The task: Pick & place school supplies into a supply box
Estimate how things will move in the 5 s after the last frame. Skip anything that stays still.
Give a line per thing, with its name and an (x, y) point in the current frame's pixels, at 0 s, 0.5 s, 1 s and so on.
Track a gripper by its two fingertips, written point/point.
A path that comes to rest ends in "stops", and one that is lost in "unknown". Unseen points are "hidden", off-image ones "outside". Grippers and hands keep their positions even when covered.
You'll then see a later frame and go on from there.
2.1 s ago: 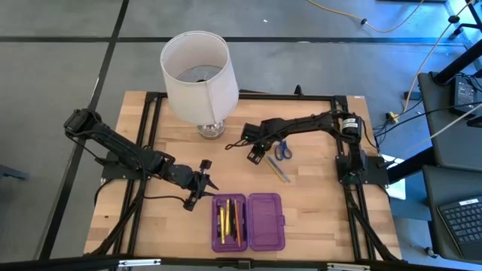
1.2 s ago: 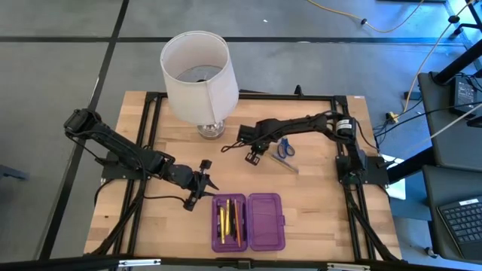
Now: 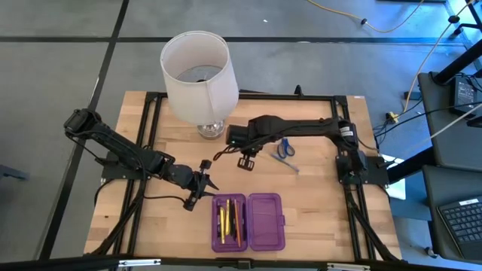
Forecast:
yellow pencil: (269, 157) hidden (232, 217) (234, 217) (236, 216) (237, 214) stops
robot's right gripper: (247, 151)/(247, 151) (230, 194)/(229, 193) (230, 244)/(230, 244) (233, 249)/(233, 249) (235, 245)/(235, 245) (238, 241)/(238, 241) (242, 240)/(239, 239) (251, 224)/(247, 221) (285, 166)/(286, 162) (292, 162)/(294, 159) (291, 166)/(293, 163)

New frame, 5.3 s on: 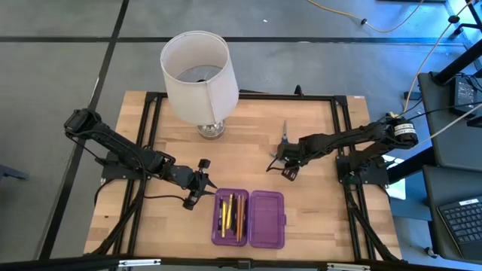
blue-grey pen: (285, 163) (285, 163) (285, 163) (285, 163) (272, 170) (250, 189) (233, 213) (235, 215) (243, 221) (239, 226) (240, 226)
robot's left gripper: (217, 189)/(215, 193) (217, 189)/(216, 193) (209, 187)/(207, 192) (201, 167)/(200, 171) stops
robot's right gripper: (288, 167)/(292, 161) (289, 170)/(292, 164) (290, 168)/(292, 166) (291, 167)/(292, 166) (287, 166)/(287, 165) (251, 188)/(251, 187) (231, 204)/(230, 203) (231, 196)/(231, 196) (235, 208)/(234, 208) (240, 217)/(239, 217) (243, 216)/(241, 215)

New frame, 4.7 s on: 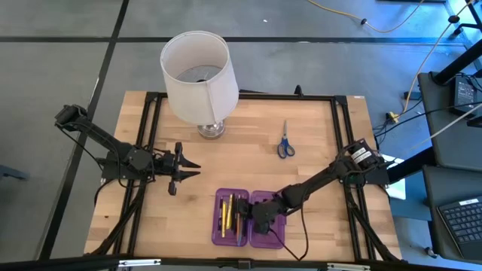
blue-handled scissors: (285, 142) (285, 142) (285, 142) (285, 142) (285, 142) (285, 142) (284, 142) (281, 141) (274, 144) (257, 166) (232, 197)
robot's right gripper: (242, 216)/(241, 216) (241, 210)/(238, 208) (257, 164)/(259, 159) (287, 152)/(290, 149) (282, 152)/(286, 149) (282, 150)/(289, 145) (281, 151)/(288, 147) (283, 154)/(290, 151) (284, 153)/(286, 151) (271, 164)/(271, 161) (244, 189)/(242, 186)

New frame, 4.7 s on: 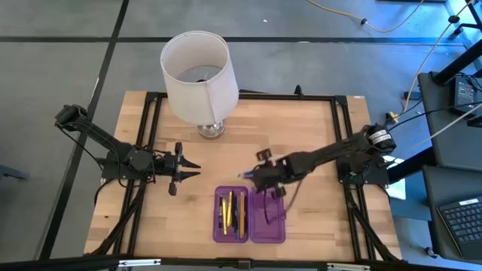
blue-handled scissors: (250, 175) (224, 208) (230, 217) (232, 221) (230, 219) (228, 217) (229, 215) stops
robot's left gripper: (201, 168)/(200, 173) (201, 168)/(200, 173) (201, 168)/(200, 173) (201, 168)/(201, 173) (201, 168)/(201, 173) (201, 168)/(201, 173) (201, 168)/(201, 173) (198, 191)/(197, 195) (207, 204)/(207, 208) (212, 205)/(212, 208) (212, 204)/(212, 208)
robot's right gripper: (263, 174)/(261, 171) (239, 196)/(237, 193) (241, 203)/(238, 202) (241, 205)/(238, 204) (240, 203)/(237, 202) (242, 203)/(237, 201) (244, 200)/(240, 197) (276, 200)/(274, 195) (279, 212)/(279, 206) (278, 189)/(278, 184) (266, 182)/(265, 178)

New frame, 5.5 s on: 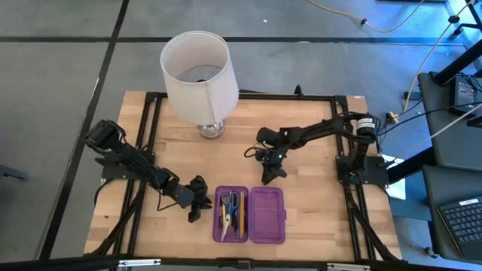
robot's left gripper: (212, 204)/(212, 208) (212, 204)/(212, 208) (212, 204)/(212, 207) (212, 203)/(212, 207) (212, 203)/(212, 207) (212, 203)/(212, 207) (213, 203)/(213, 207) (217, 205)/(217, 209) (220, 201)/(219, 205) (222, 199)/(221, 202) (224, 198)/(223, 202)
robot's right gripper: (263, 185)/(262, 183) (263, 185)/(262, 182) (264, 188)/(261, 181) (260, 188)/(258, 181) (261, 195)/(258, 189) (265, 203)/(263, 195) stops

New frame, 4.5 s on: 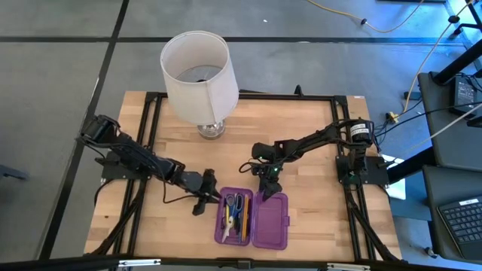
yellow pencil: (246, 214) (246, 214) (244, 214) (243, 215) (242, 215) (236, 215) (235, 215) stops
blue-handled scissors: (231, 215) (231, 215) (230, 215) (229, 215) (228, 215) (224, 213) stops
purple supply box with hinged lid: (252, 218) (252, 218) (251, 219) (251, 220) (250, 221) (248, 222) (245, 221) stops
robot's right gripper: (264, 203)/(262, 195) (264, 203)/(262, 195) (272, 205)/(270, 200) (282, 207)/(281, 203) (286, 207)/(285, 202) (289, 209)/(288, 205) (291, 209)/(288, 207) (287, 208)/(286, 202) (278, 208)/(276, 201) (285, 214)/(281, 209) (281, 213)/(275, 209)

